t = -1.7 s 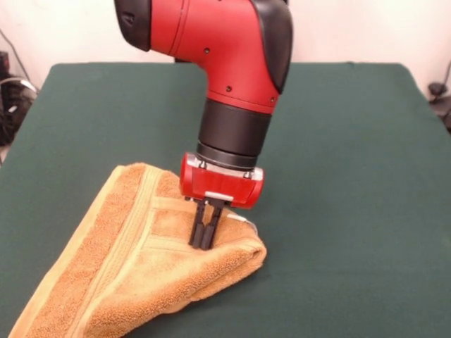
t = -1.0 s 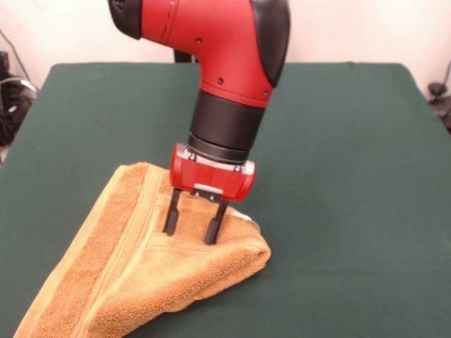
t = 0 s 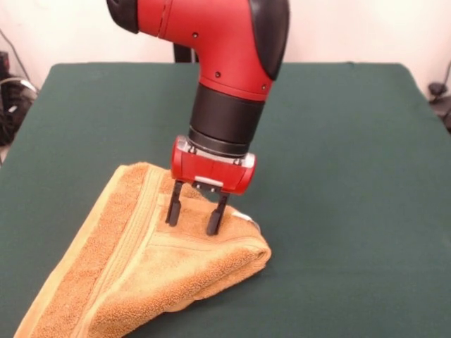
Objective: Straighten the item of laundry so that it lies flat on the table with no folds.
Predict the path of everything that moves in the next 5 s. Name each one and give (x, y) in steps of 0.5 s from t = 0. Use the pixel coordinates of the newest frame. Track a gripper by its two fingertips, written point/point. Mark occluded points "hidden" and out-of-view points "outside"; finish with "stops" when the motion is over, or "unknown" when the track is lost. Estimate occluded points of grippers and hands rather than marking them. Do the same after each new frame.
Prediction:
gripper: (208, 234)/(178, 227) (223, 219)/(194, 211) (234, 201)/(207, 192) (230, 195)/(205, 184) (204, 189)/(181, 178) (199, 189)/(176, 178) (200, 189)/(177, 178) (210, 186)/(186, 175) (207, 194)/(182, 182) (196, 204)/(171, 193) (188, 205)/(170, 198)

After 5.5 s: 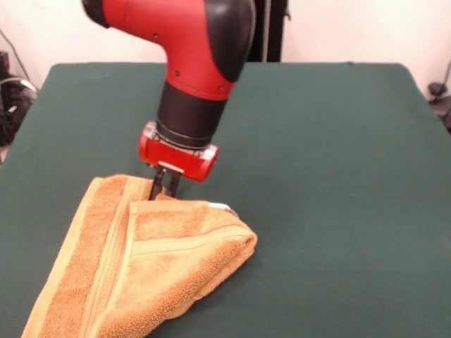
orange towel: (126, 266) (125, 258) (129, 243) (136, 227) (142, 213) (145, 205) (145, 196) (142, 182) (142, 177) (144, 172) (147, 171)
gripper: (158, 208)/(158, 208) (160, 204)/(159, 204) (170, 188)/(170, 188) (175, 174)/(175, 174) (187, 163)/(186, 163) (187, 158)/(187, 158) (176, 148)/(176, 148) (166, 137)/(166, 137) (168, 133)/(168, 133) (175, 129)/(175, 128) (179, 128)/(179, 128)

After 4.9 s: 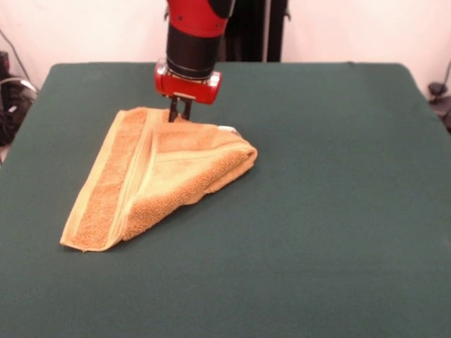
gripper: (179, 128)/(179, 128) (189, 131)/(171, 126) (190, 132)/(167, 127) (198, 130)/(176, 125) (206, 123)/(183, 119) (211, 123)/(188, 118) (232, 127)/(208, 122) (242, 120)/(219, 116) (245, 125)/(222, 120) (252, 128)/(229, 123) (233, 130)/(211, 124)

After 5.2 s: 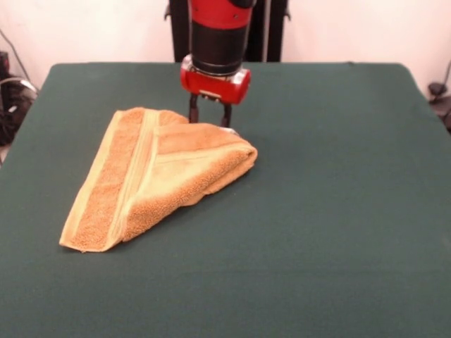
orange towel: (145, 172) (128, 181) (113, 187) (108, 189) stops
gripper: (221, 133)/(198, 126) (201, 141)/(179, 134) (189, 143)/(167, 136) (187, 142)/(166, 134) (200, 140)/(179, 135) (212, 141)/(190, 137) (212, 139)/(190, 135) (216, 136)/(192, 133) (206, 141)/(181, 138) (185, 145)/(161, 141) (168, 153)/(144, 147)

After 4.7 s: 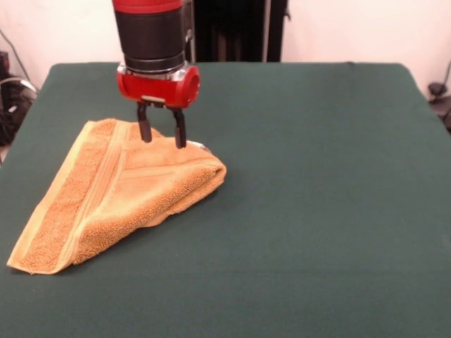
gripper: (178, 147)/(154, 142) (165, 156)/(141, 150) (164, 155)/(142, 150) (159, 151)/(136, 146) (150, 146)/(128, 140) (151, 147)/(129, 140) (153, 151)/(131, 145) stops

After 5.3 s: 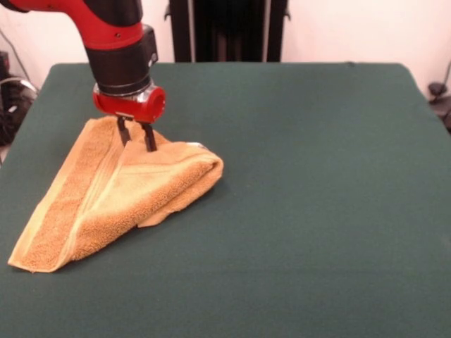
orange towel: (109, 188) (111, 187) (111, 187) (121, 193) (136, 199) (145, 201) (150, 196) (165, 182) (151, 201) (136, 219) (136, 219)
gripper: (152, 153)/(134, 149) (146, 153)/(145, 153) (146, 153)/(146, 153) (150, 154)/(150, 153) (183, 163)/(182, 163) (182, 165)/(181, 165) (184, 150)/(183, 150) (193, 116)/(192, 116) (165, 160)/(164, 160) (152, 182)/(151, 182) (152, 182)/(151, 182)

